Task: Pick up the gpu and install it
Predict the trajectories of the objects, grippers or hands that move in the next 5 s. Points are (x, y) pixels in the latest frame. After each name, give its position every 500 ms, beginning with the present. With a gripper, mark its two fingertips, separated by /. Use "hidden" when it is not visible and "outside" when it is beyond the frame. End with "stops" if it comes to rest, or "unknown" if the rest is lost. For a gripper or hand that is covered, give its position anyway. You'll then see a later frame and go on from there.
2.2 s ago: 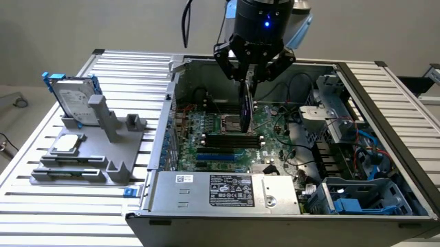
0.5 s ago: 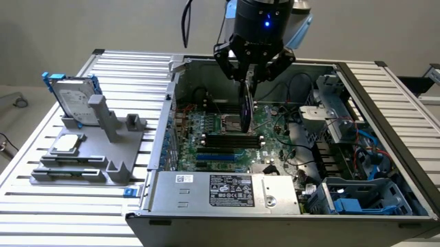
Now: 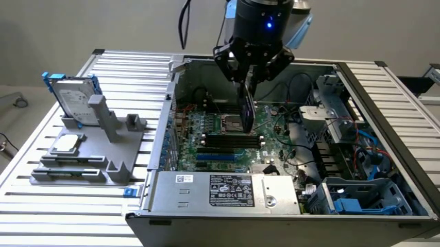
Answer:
gripper: (248, 94)/(240, 94) (247, 94)/(239, 95) (247, 94)/(239, 96) (246, 95)/(238, 97) (245, 96)/(238, 98) (245, 96)/(238, 99) (244, 97)/(238, 100) (243, 98)/(238, 101) stops

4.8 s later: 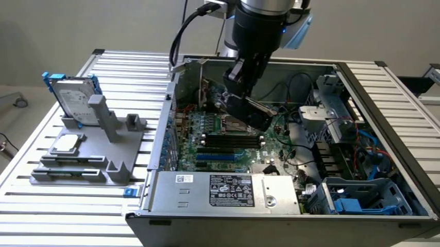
graphics card: (239, 105) (238, 105) (238, 106) (238, 107) (239, 108) (240, 110) (241, 111) (241, 112) (239, 112) (237, 113) (234, 115)
gripper: (242, 99)/(238, 103) (241, 99)/(238, 104) (241, 100)/(238, 105) (240, 100)/(238, 106) (240, 101)/(239, 107) (242, 102)/(242, 108) (244, 103)/(244, 109) (243, 104)/(244, 110) (241, 104)/(241, 109) (240, 104)/(241, 110) (234, 107)/(234, 113)

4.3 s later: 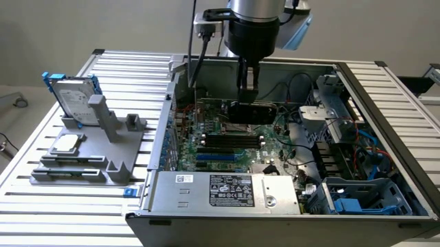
graphics card: (239, 112) (235, 114) (232, 116) (229, 118) (227, 122) (225, 126) (224, 129) (222, 133) (221, 135) (220, 136) (218, 138)
gripper: (241, 104)/(241, 109) (237, 106)/(238, 111) (232, 109)/(232, 115) (232, 111)/(232, 117) (231, 114)/(232, 120) (231, 118)/(232, 124) (230, 121)/(230, 127) (227, 124)/(227, 130) (225, 128)/(226, 134) stops

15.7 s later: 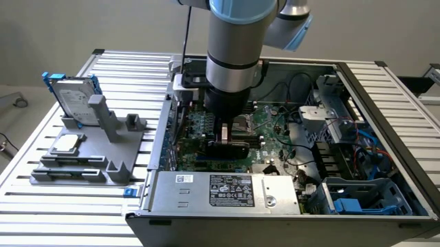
gripper: (218, 142)/(218, 149) (217, 142)/(218, 149) (217, 138)/(218, 150) (217, 134)/(217, 146) (217, 129)/(217, 141) (217, 129)/(217, 135) stops

